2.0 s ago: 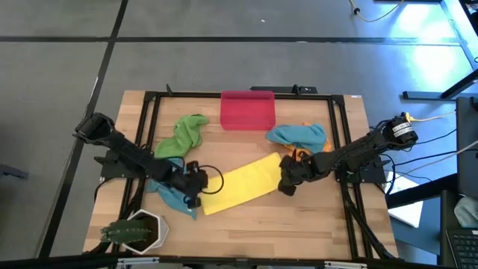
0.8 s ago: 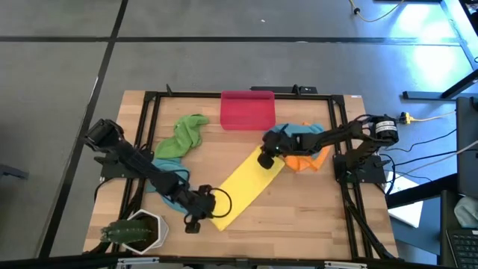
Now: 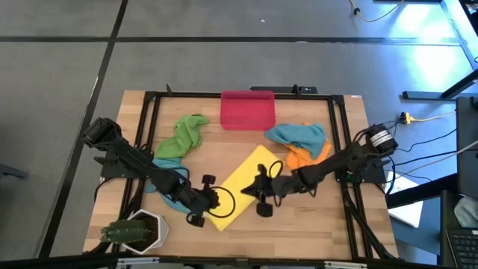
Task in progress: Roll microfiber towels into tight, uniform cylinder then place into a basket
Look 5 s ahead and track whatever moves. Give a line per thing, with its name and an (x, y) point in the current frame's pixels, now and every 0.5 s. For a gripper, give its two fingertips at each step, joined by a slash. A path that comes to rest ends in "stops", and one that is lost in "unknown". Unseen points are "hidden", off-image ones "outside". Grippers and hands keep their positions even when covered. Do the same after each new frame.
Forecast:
yellow microfiber towel: (241, 187) (241, 187) (241, 187) (241, 187) (241, 187) (241, 187) (241, 188) (241, 187) (241, 187) (248, 183) (251, 181)
robot's left gripper: (220, 204)/(220, 204) (227, 199)/(227, 199) (224, 194)/(224, 194) (221, 184)/(221, 184) (221, 183)/(221, 183) (221, 183)/(221, 183) (221, 183)/(221, 183) (221, 184)/(220, 186) (218, 190)/(215, 198) stops
robot's right gripper: (240, 193)/(240, 193) (228, 204)/(228, 203) (222, 212)/(221, 206) (226, 224)/(225, 214) (226, 232)/(224, 223) (227, 233)/(224, 225) (228, 230)/(226, 223) (225, 226)/(225, 226) (223, 224)/(223, 224) (238, 213)/(238, 213) (252, 196)/(252, 196)

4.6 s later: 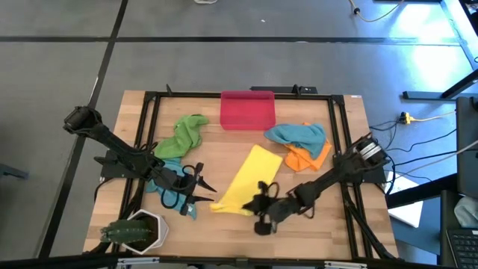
yellow microfiber towel: (250, 182) (251, 181) (252, 180) (253, 179) (253, 179) (253, 180) (254, 181) (252, 186) (243, 200) (245, 195) (246, 193)
robot's left gripper: (217, 193)/(214, 200) (217, 193)/(215, 200) (230, 185)/(228, 193) (239, 183)/(235, 194) (240, 188)/(235, 197) (239, 189)/(235, 196) (237, 193)/(236, 194) (227, 224)/(227, 224) (230, 210)/(230, 210) (242, 184)/(242, 184) (245, 178)/(245, 178)
robot's right gripper: (243, 207)/(243, 207) (253, 196)/(253, 196) (253, 199)/(253, 199) (253, 201)/(253, 201) (253, 201)/(253, 201) (253, 202)/(253, 202) (254, 203)/(254, 203) (252, 230)/(252, 230) (253, 226)/(253, 226) (262, 202)/(262, 202) (265, 196)/(265, 196)

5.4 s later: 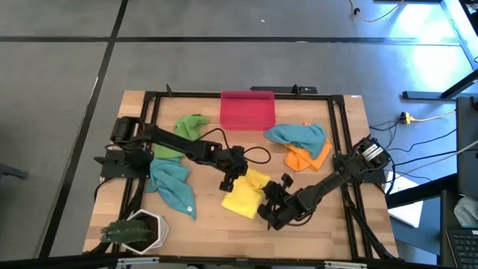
robot's left gripper: (244, 173)/(244, 173) (245, 171)/(245, 171) (249, 169)/(248, 173) (254, 169)/(252, 176) (252, 183)/(248, 192) (229, 180)/(227, 188) (214, 179)/(210, 188) stops
robot's right gripper: (264, 191)/(264, 191) (266, 191)/(267, 190) (272, 191)/(275, 187) (280, 187)/(284, 183) (269, 188)/(273, 184) (258, 199)/(258, 198) (243, 187)/(243, 187) (260, 180)/(260, 180) (268, 179)/(268, 179) (263, 177)/(263, 176) (252, 198)/(252, 196)

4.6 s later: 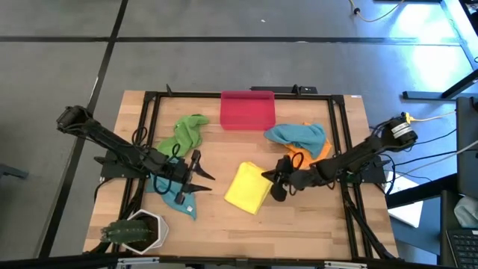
robot's left gripper: (215, 180)/(212, 189) (216, 178)/(213, 187) (216, 178)/(213, 186) (216, 178)/(213, 186) (216, 178)/(213, 187) (216, 183)/(213, 192) (226, 188)/(223, 196) (236, 201)/(234, 209) (232, 200)/(229, 210) (231, 202)/(226, 213) (232, 198)/(228, 208)
robot's right gripper: (261, 177)/(261, 177) (254, 197)/(254, 196) (273, 188)/(274, 187) (270, 176)/(271, 176) (260, 166)/(261, 166) (258, 187)/(259, 187) (257, 208)/(258, 200) stops

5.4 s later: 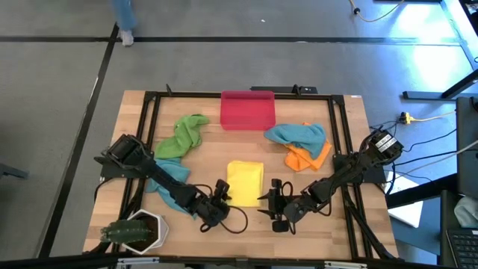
robot's left gripper: (231, 197)/(228, 203) (229, 198)/(229, 199) (231, 202)/(231, 202) (233, 204)/(233, 204) (234, 205)/(234, 205) (233, 204)/(233, 204) (229, 204)/(229, 204) (228, 207)/(228, 207) (230, 200)/(230, 200) (230, 195)/(230, 195) (224, 214)/(224, 214)
robot's right gripper: (258, 211)/(258, 201) (254, 221)/(252, 209) (255, 221)/(252, 206) (254, 214)/(252, 200) (257, 210)/(255, 197) (258, 208)/(257, 202) (257, 209)/(257, 209) (257, 214)/(257, 213) (259, 212)/(259, 211) (258, 205)/(259, 205) (255, 222)/(255, 222)

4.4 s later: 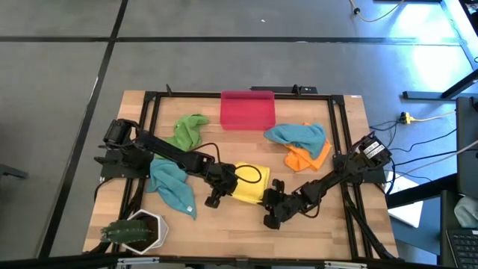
robot's left gripper: (231, 195)/(231, 195) (224, 213)/(224, 213) (227, 199)/(227, 199) (227, 195)/(227, 197) (230, 197)/(229, 202) (234, 199)/(232, 204) (233, 191)/(232, 196) (244, 195)/(243, 199) (243, 191)/(242, 195) stops
robot's right gripper: (259, 205)/(259, 205) (256, 222)/(255, 221) (258, 211)/(258, 211) (260, 204)/(260, 204) (258, 209)/(258, 208) (261, 203)/(261, 203) (261, 204)/(262, 204) (261, 205)/(261, 204) (259, 207)/(260, 204) (266, 203)/(269, 194) (256, 206)/(257, 200)

